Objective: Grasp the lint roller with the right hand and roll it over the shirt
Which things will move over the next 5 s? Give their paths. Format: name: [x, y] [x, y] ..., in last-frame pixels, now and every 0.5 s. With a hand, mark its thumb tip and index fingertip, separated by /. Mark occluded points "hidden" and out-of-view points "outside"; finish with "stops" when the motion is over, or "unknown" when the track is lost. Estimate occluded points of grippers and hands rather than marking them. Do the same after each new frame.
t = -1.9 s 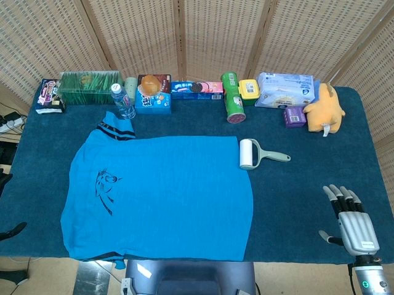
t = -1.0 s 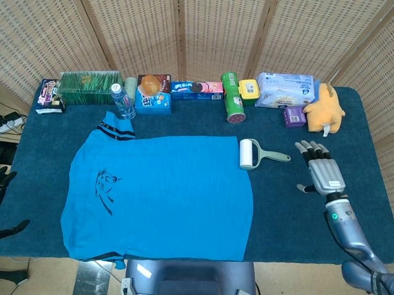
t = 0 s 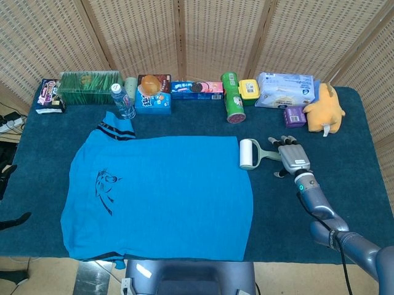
right robot hand: [275, 174]/[270, 139] [272, 170]/[267, 145] [269, 165]/[266, 149] [268, 163]/[265, 150] [267, 167]/[264, 151] [265, 168]/[263, 152] [264, 165]/[262, 152] [265, 164]/[261, 152] [267, 162]/[262, 149] stops

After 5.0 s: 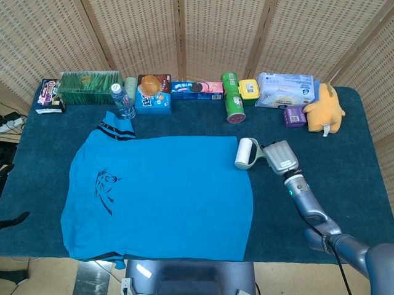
pale green lint roller: [255, 154] [253, 155] [244, 159] [232, 165] [224, 171] [206, 177] [188, 183] [194, 183] [225, 177] [252, 169] [271, 167]
left robot hand: [29, 213]/[14, 165] [29, 213]/[14, 165] [29, 213]/[15, 165] [30, 213]/[15, 165] [29, 214]/[15, 165] [28, 214]/[14, 166] [27, 215]/[14, 166] [29, 215]/[16, 166] [31, 215]/[19, 167] [31, 216]/[19, 167] [33, 217]/[22, 168]
right robot hand: [268, 162]/[262, 148] [266, 164]/[259, 150] [258, 166]/[250, 153] [244, 167]/[234, 158] [235, 167]/[222, 163] [217, 171]/[204, 170] [199, 176]/[185, 175] [204, 176]/[190, 175] [235, 170]/[221, 169] [264, 163]/[249, 161] [283, 164]/[269, 147]

